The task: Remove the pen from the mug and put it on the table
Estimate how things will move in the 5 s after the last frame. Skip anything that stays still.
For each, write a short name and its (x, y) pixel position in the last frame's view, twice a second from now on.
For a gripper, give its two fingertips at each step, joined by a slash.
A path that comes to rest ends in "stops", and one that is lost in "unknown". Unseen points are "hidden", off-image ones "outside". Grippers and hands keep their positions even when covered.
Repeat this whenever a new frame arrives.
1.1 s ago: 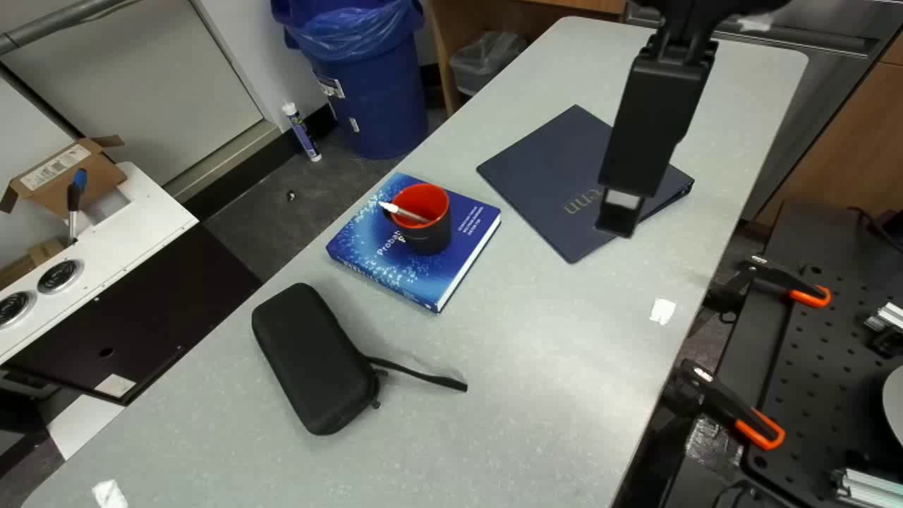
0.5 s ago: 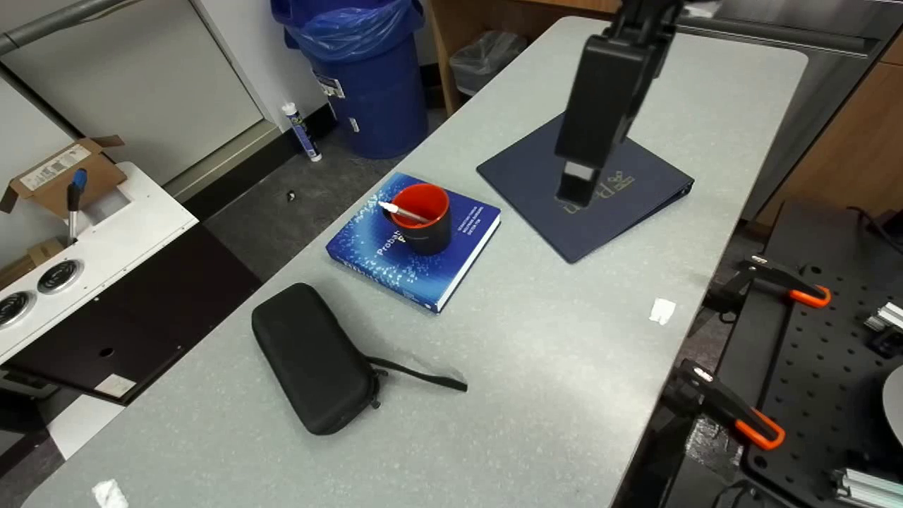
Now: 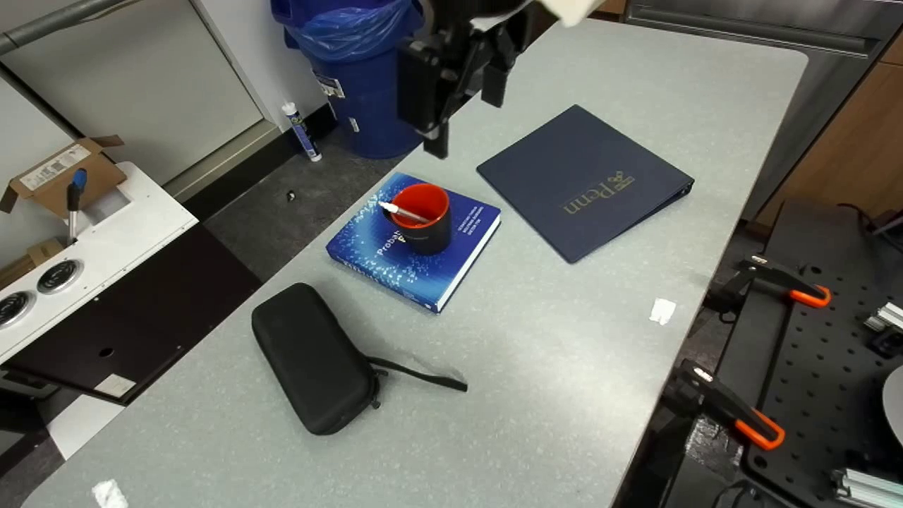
white and silver pen: (409, 214) (409, 214) (409, 214) (409, 214) (409, 214) (409, 214) (409, 214) (411, 215) (408, 198) (399, 163) (444, 220)
gripper: (488, 101)/(436, 148) (455, 128)/(397, 170) (454, 142)/(406, 188) (431, 165)/(394, 206) (421, 167)/(384, 206) (405, 167)/(368, 207) (396, 180)/(363, 217) (386, 194)/(374, 209) (378, 194)/(378, 195) (361, 132)/(361, 132) (390, 195)/(390, 196)

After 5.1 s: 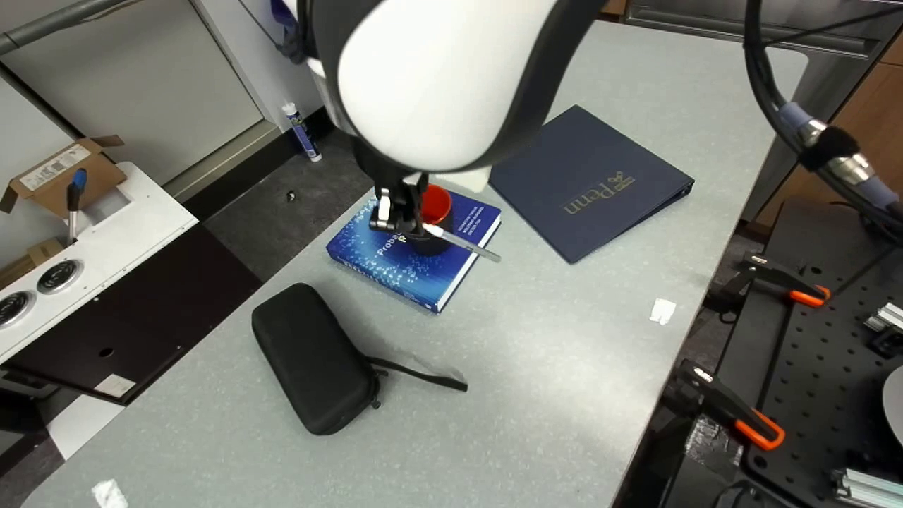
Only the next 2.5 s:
white and silver pen: (460, 241) (483, 259) (506, 281) (524, 316) (536, 330) (536, 330)
gripper: (412, 223)/(412, 224) (460, 265)/(460, 266) (463, 272)/(463, 273) (480, 318)/(480, 319) (481, 314)/(479, 336) (468, 285)/(462, 337)

